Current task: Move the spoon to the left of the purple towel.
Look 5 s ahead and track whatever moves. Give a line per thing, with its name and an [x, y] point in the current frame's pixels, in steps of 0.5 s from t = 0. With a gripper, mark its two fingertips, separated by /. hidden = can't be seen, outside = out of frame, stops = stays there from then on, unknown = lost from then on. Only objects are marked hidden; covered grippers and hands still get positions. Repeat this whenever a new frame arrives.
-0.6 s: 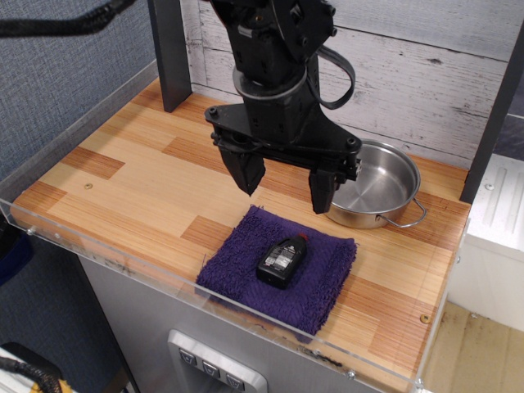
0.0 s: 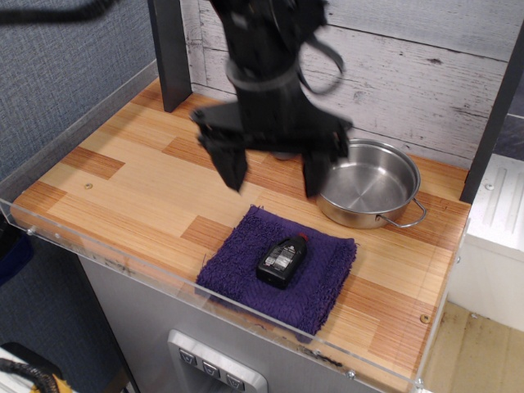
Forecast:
gray spoon with blue handle: [267, 141] [267, 141] [267, 141] [267, 141] [267, 141] [267, 141] [267, 140] [268, 145] [249, 121] [214, 98] [145, 119]
black robot gripper: [237, 191]/[311, 197] [229, 173]/[291, 160] [221, 155]/[271, 124] [214, 141]/[251, 101] [219, 138]/[246, 101] [224, 153]/[249, 119] [237, 151]/[253, 129] [243, 155]/[255, 137] [223, 133]/[237, 114] [186, 112]/[205, 92] [117, 133]/[140, 109]

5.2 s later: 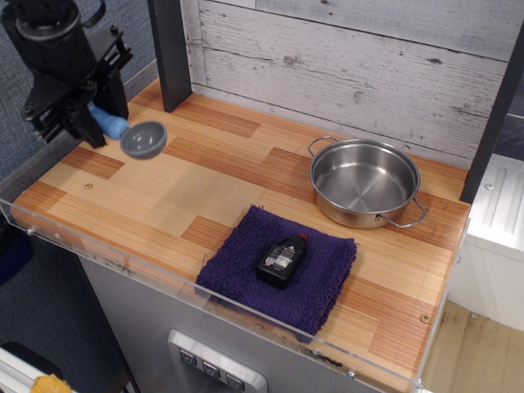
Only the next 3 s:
gray spoon with blue handle: [126, 132] [142, 178] [151, 210] [160, 226] [166, 226] stops
black robot gripper: [98, 147]/[121, 120] [113, 188]/[136, 164] [123, 218]/[146, 195] [133, 233]/[155, 210] [133, 241]/[165, 209] [128, 235]/[171, 193] [119, 174]/[162, 126]

